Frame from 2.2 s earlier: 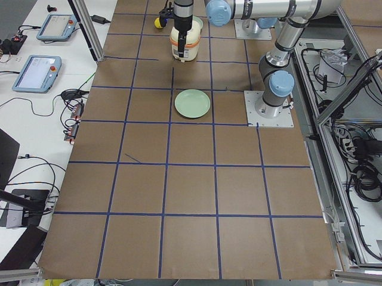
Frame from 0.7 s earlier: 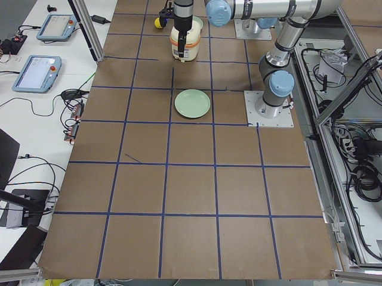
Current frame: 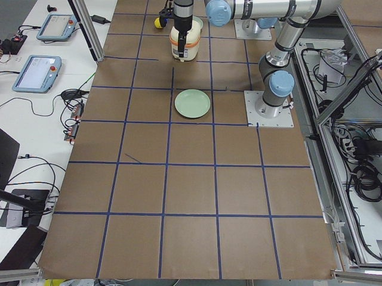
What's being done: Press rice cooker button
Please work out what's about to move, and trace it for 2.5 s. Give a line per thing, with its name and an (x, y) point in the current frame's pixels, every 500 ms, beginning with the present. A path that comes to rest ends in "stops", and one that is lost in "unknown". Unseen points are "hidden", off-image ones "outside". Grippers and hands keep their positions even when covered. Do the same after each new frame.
white rice cooker lid: (185, 32) (184, 28) (183, 24) stops

